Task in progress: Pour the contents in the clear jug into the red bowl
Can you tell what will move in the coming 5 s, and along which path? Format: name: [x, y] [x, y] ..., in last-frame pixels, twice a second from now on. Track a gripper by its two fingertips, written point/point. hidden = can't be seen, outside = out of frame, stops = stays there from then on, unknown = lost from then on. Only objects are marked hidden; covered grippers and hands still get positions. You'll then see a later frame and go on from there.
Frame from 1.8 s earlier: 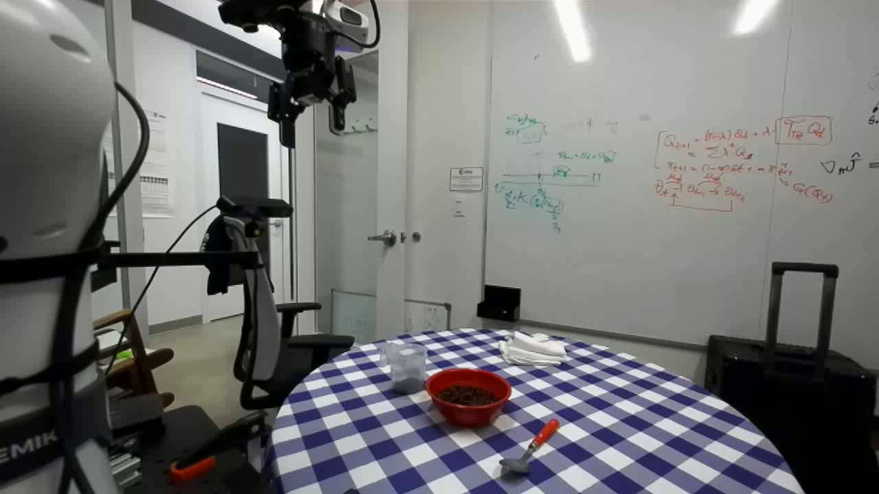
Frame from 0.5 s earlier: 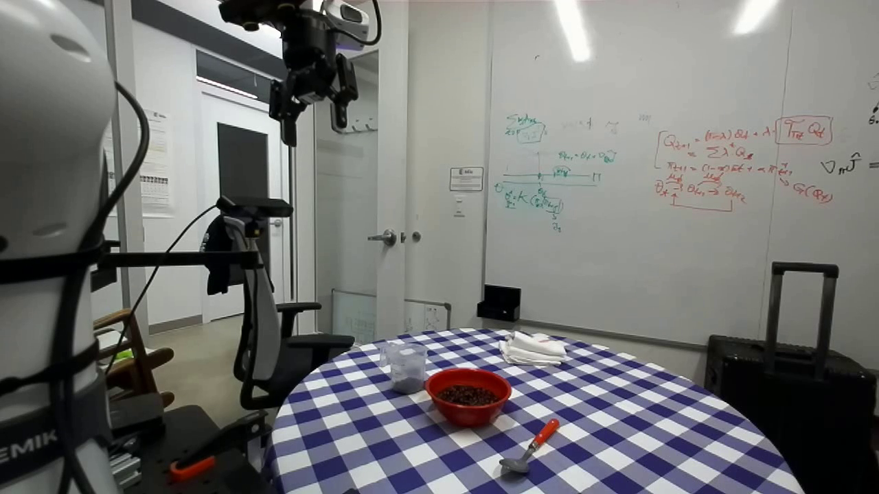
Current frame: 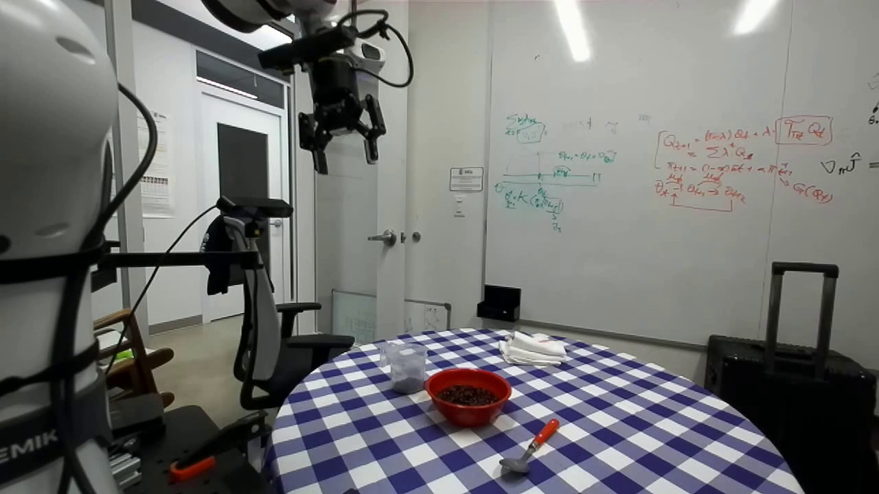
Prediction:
gripper: [373, 163]/[328, 173] [422, 210]/[379, 215] [429, 249]/[392, 250] [417, 276]/[383, 277] [414, 294]/[381, 294] [403, 306]/[371, 306] [394, 331]/[361, 331] [397, 345]/[364, 345] [400, 350]/[374, 351] [396, 352]/[386, 352] [398, 340]/[389, 341]

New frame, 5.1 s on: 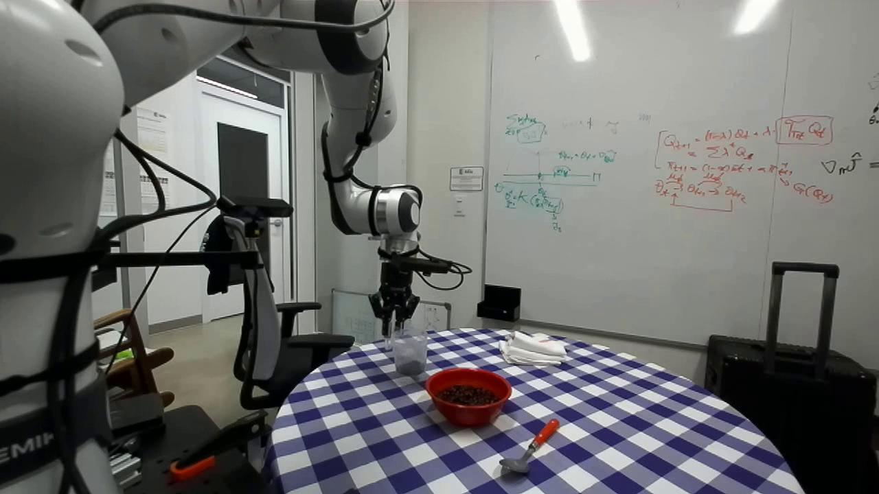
clear plastic jug: [409, 353] [416, 324] [420, 313] [428, 310] [438, 307] stops
gripper: [398, 337]/[389, 337] [407, 310]/[398, 310] [413, 295]/[404, 293] [423, 289]/[413, 287] [439, 288]/[429, 285] [426, 292]/[417, 289] [428, 282]/[422, 280] [429, 283]/[424, 281] [429, 283]/[424, 281] [432, 290]/[426, 288] [440, 284]/[436, 282]

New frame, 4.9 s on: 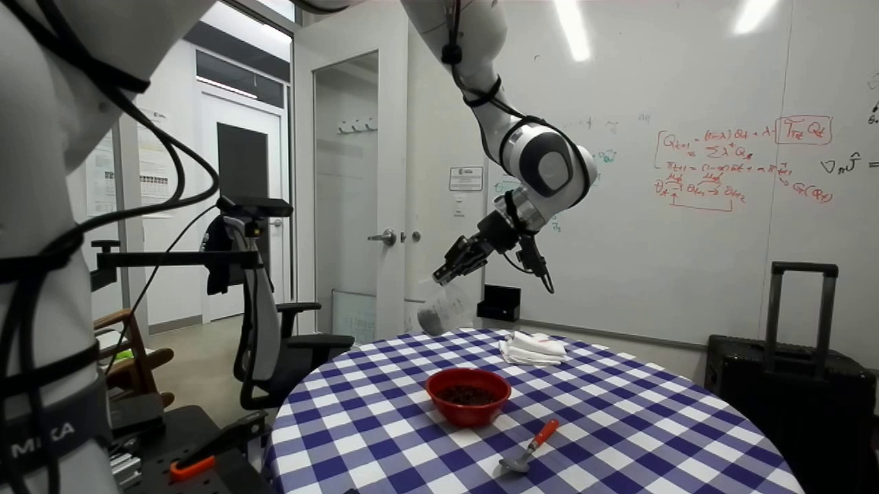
clear plastic jug: [444, 307] [437, 304] [437, 301] [438, 295] [440, 287] [442, 278] [443, 272] [439, 263] hidden hidden hidden
gripper: [440, 285]/[435, 283] [439, 279]/[435, 275] [438, 279]/[435, 276] [447, 277]/[445, 274] [453, 272]/[451, 269] [457, 262]/[455, 260] [459, 258]/[458, 255] [455, 248]/[454, 246] [463, 245]/[462, 243] [470, 238]/[469, 236] [477, 249]/[475, 246]

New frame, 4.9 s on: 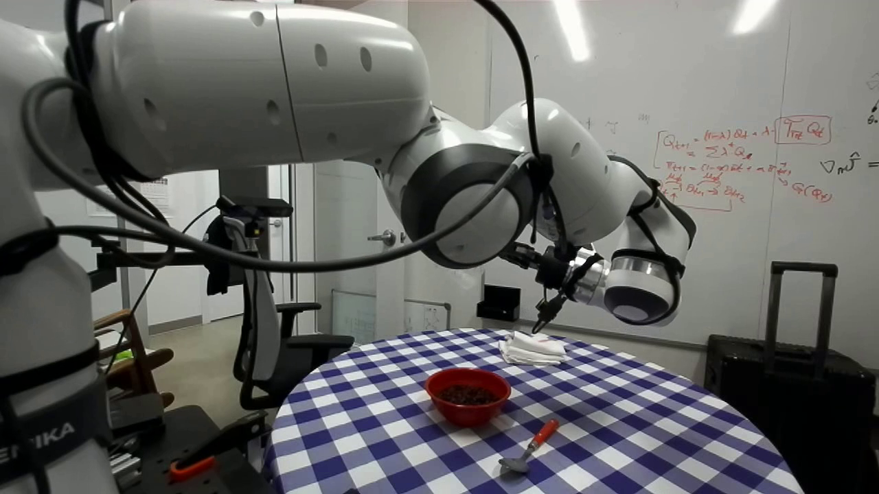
clear plastic jug: hidden hidden [498, 289] [540, 324] [581, 360] [620, 384] [628, 392] [618, 398] [605, 404] [595, 408] [592, 409]
gripper: [476, 246]/[475, 243] [484, 252]/[480, 249] [497, 270]/[492, 267] [521, 309]/[515, 307] [564, 336]/[558, 336] [598, 362]/[590, 363] [609, 373]/[600, 373] [592, 375]/[583, 373] [580, 381]/[571, 379] [573, 386]/[564, 384] [578, 383]/[553, 377]

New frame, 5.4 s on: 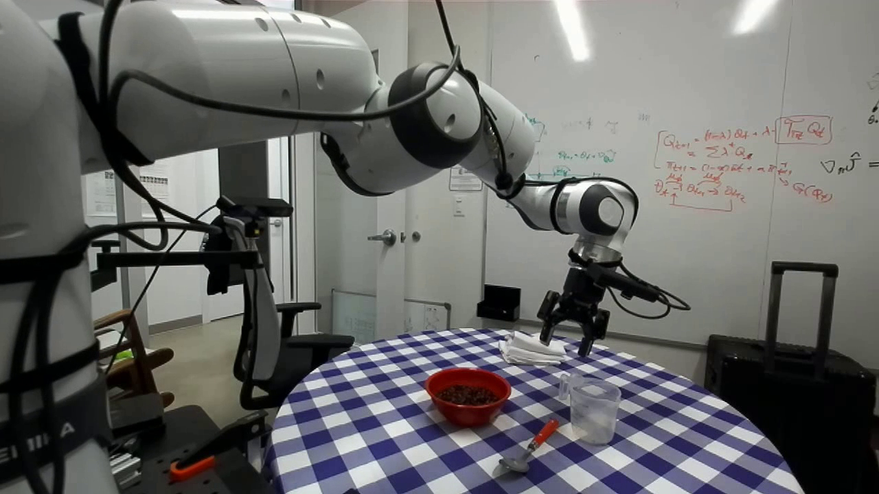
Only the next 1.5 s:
gripper: [581, 358]/[546, 348] [586, 321]/[546, 310] [577, 301]/[535, 290] [555, 286]/[511, 274]

